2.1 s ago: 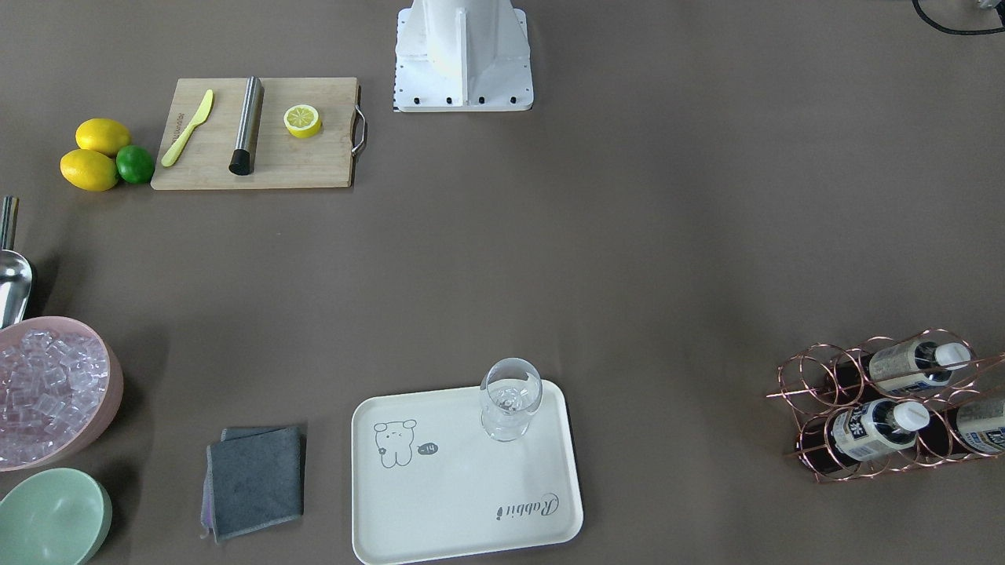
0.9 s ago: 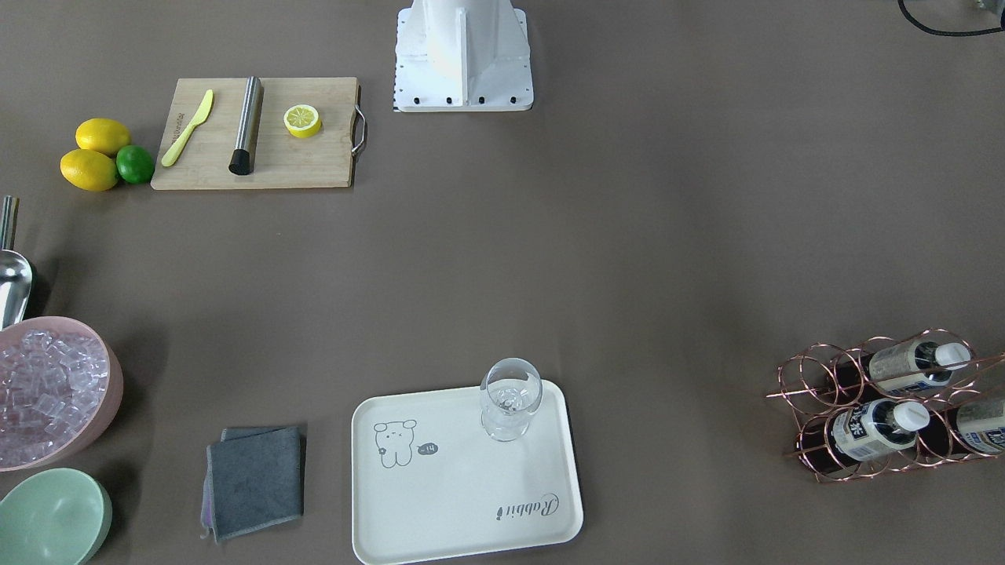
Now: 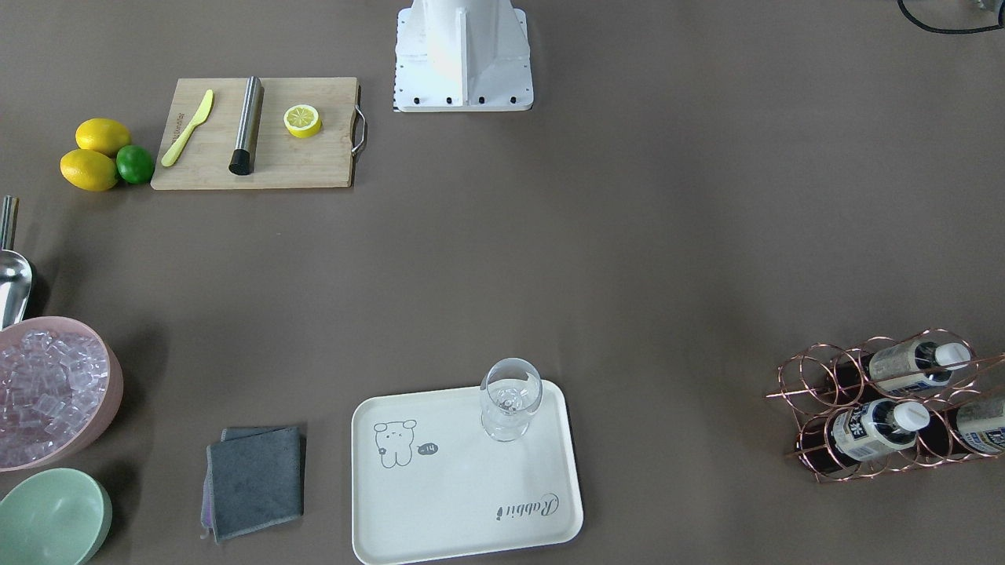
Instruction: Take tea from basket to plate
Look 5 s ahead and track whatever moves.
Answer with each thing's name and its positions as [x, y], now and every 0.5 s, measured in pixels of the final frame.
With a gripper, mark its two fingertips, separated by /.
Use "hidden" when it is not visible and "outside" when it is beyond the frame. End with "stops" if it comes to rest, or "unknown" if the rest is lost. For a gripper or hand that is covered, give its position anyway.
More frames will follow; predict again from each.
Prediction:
copper wire basket: [898, 405] [898, 405] [898, 405] [897, 405] [898, 397] [901, 367] [886, 326] [868, 285] [838, 255] [781, 244] [704, 241]
tea bottle with white cap: [860, 435] [860, 435] [860, 435] [859, 435] [860, 429] [863, 404] [845, 362] [824, 318] [793, 285] [737, 272] [658, 271]
tea bottle with white cap: [894, 369] [894, 369] [894, 369] [894, 369] [896, 362] [907, 332] [894, 290] [879, 245] [852, 216] [796, 208] [716, 206]
tea bottle with white cap: [981, 425] [981, 425] [981, 426] [981, 426] [983, 421] [990, 399] [977, 361] [962, 322] [935, 294] [876, 282] [794, 274]
robot's left gripper: outside outside outside outside outside outside outside outside [960, 152]/[968, 169] [860, 139]/[866, 155] [748, 142]/[752, 159]

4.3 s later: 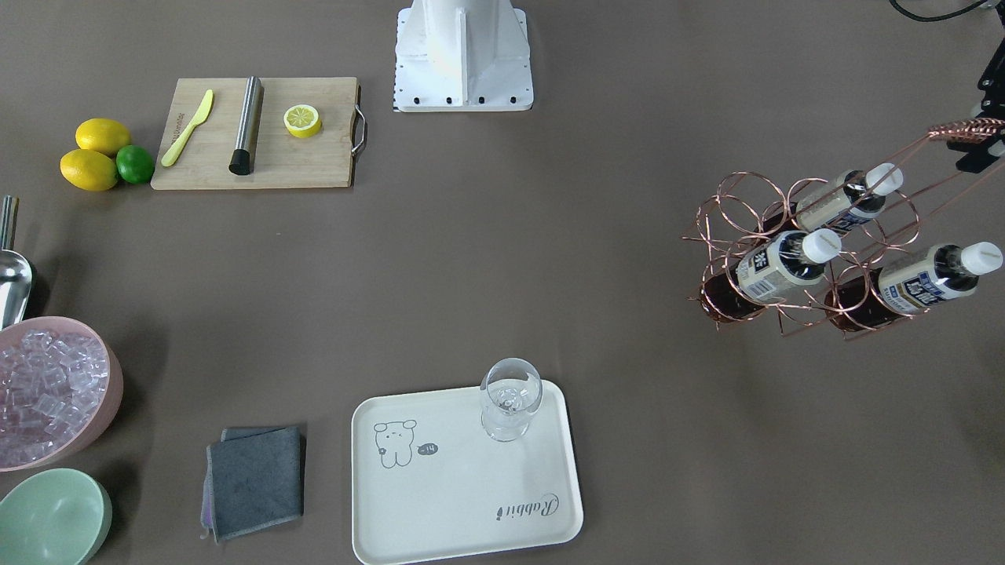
copper wire basket: [813, 245] [736, 242] [659, 239] [585, 237] [580, 234] [546, 212] [514, 192] [498, 199] [483, 205] [465, 206] [450, 203]
tea bottle with white cap: [769, 273] [691, 271] [612, 270] [537, 268] [531, 265] [496, 242] [461, 222] [444, 228] [426, 234] [409, 234] [397, 229]
tea bottle with white cap: [829, 209] [749, 207] [669, 206] [593, 204] [586, 201] [555, 183] [524, 167] [506, 173] [488, 179] [469, 180] [457, 178]
tea bottle with white cap: [911, 286] [828, 277] [746, 269] [667, 260] [660, 257] [624, 242] [589, 228] [570, 231] [551, 234] [532, 235] [519, 234]
robot's left gripper: [896, 142]/[902, 159] [806, 140]/[811, 156] [695, 141]/[699, 158] [621, 137]/[624, 153] [588, 123]/[591, 138] [559, 112]/[560, 127] [537, 105]/[538, 120] [496, 113]/[497, 127] [478, 117]/[479, 131] [466, 124]/[466, 137] [464, 131]/[464, 145]

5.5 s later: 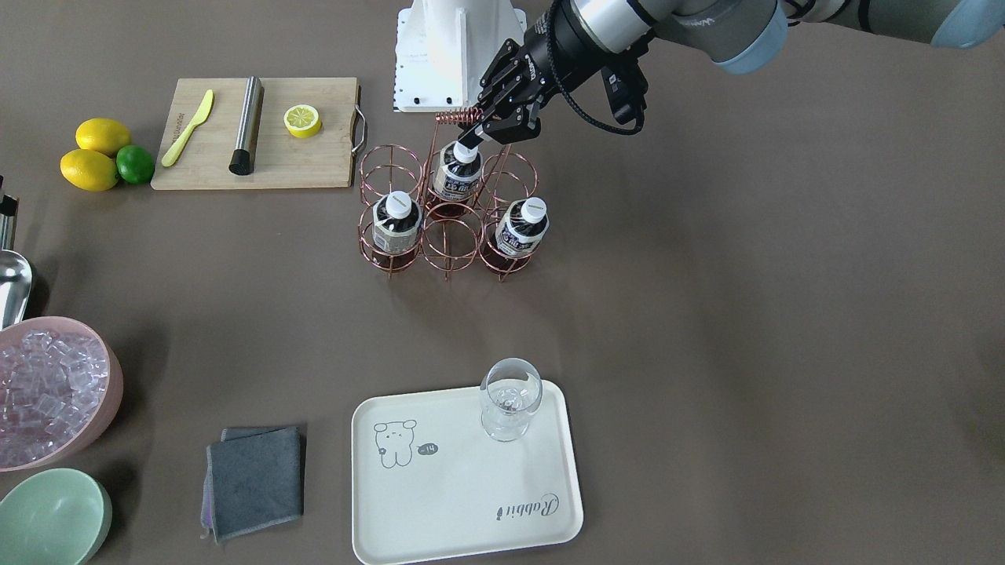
robot's right gripper: [16, 210]/outside [133, 229]/[70, 229] [275, 254]/[213, 241] [400, 263]/[333, 244] [435, 236]/[370, 219] [430, 213]/[361, 197] [429, 203]/[368, 191] [412, 202]/[374, 195] [418, 198]/[374, 191] [413, 198]/[382, 192] [415, 201]/[382, 196]

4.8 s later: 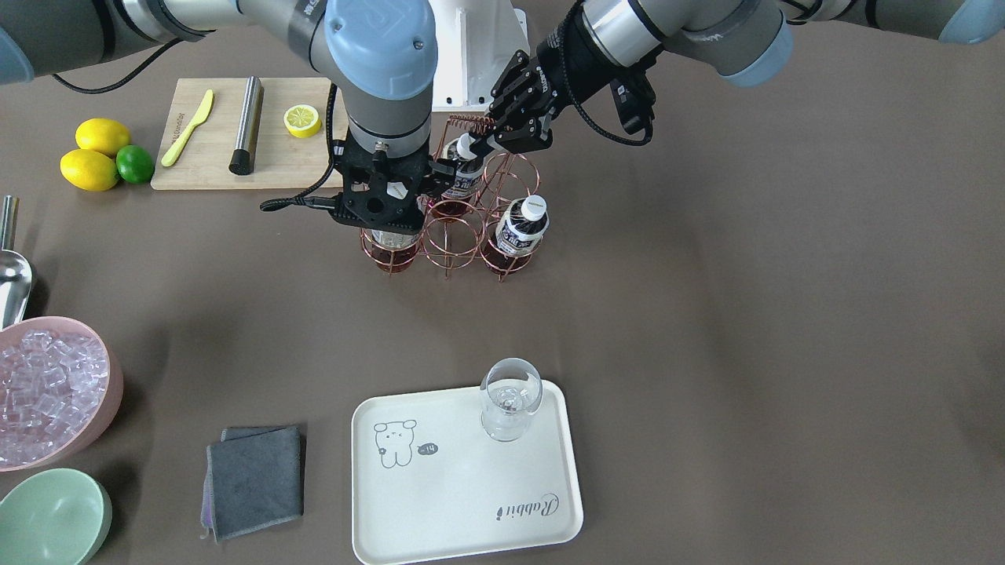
copper wire basket: [449, 202] [449, 202] [449, 202] [449, 202] [451, 202] [454, 201] [516, 214] [584, 228] [645, 241] [680, 253] [764, 287]
tea bottle with white cap: [394, 224] [390, 214] [386, 204] [381, 197] [372, 241] [362, 285] [366, 341] [371, 399] [377, 445] [387, 448] [396, 452]
tea bottle with white cap: [457, 176] [457, 176] [457, 176] [457, 176] [460, 176] [463, 176] [525, 187] [593, 200] [653, 213] [686, 226] [771, 258]
tea bottle with white cap: [518, 232] [518, 232] [518, 232] [518, 232] [520, 235] [523, 237] [590, 251] [665, 266] [729, 281] [759, 297] [844, 333]
robot's left gripper: [474, 141]/[475, 154] [474, 141]/[475, 154] [474, 141]/[475, 155] [474, 142]/[475, 155] [477, 143]/[478, 157] [480, 139]/[481, 152] [491, 121]/[492, 135] [575, 111]/[575, 127] [728, 142]/[731, 157] [843, 185]/[848, 200] [925, 217]/[930, 232]
robot's right gripper: [413, 199]/[382, 194] [416, 203]/[386, 198] [412, 188]/[386, 185] [391, 159]/[364, 155] [368, 151]/[336, 148] [357, 224]/[320, 223] [356, 359]/[321, 359] [351, 417]/[318, 418] [374, 421]/[343, 422] [395, 422]/[365, 424] [397, 430]/[368, 431]

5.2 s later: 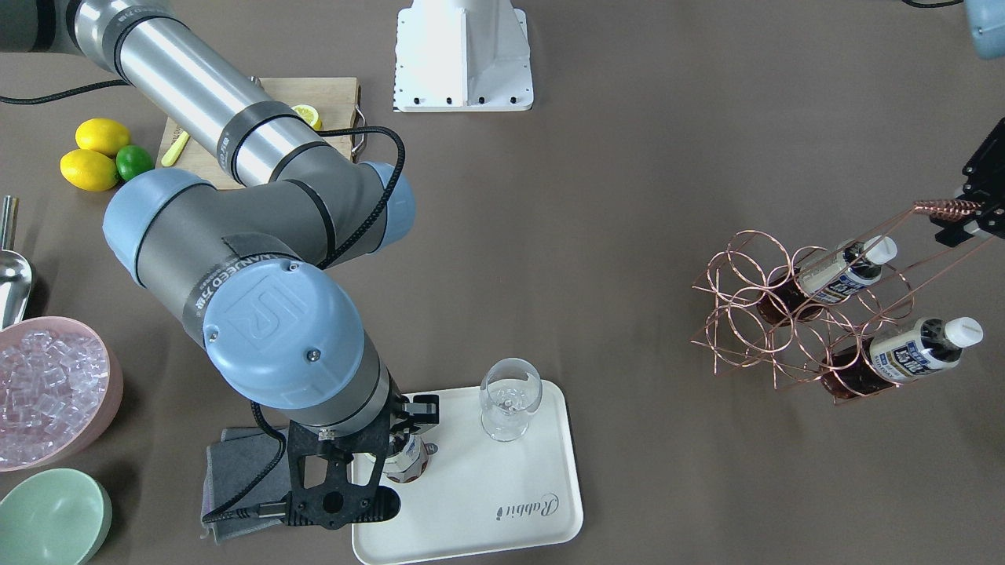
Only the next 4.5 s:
copper wire basket: [817, 309] [852, 343] [887, 377] [911, 404] [912, 417] [912, 430] [921, 425] [919, 427] stops
tea bottle with white cap: [826, 279] [863, 312] [900, 345] [925, 371] [924, 384] [923, 396] [934, 391] [931, 392] stops
tea bottle with white cap: [898, 356] [935, 390] [971, 423] [995, 449] [992, 459] [990, 468] stops
robot's left gripper: [967, 239]/[973, 255] outside outside outside outside outside outside outside outside outside
robot's right gripper: [399, 432]/[370, 434] [400, 434]/[370, 435] [431, 425]/[357, 430] [379, 361]/[297, 370] [208, 277]/[126, 292] [83, 237]/[3, 251] [10, 218]/outside outside outside outside

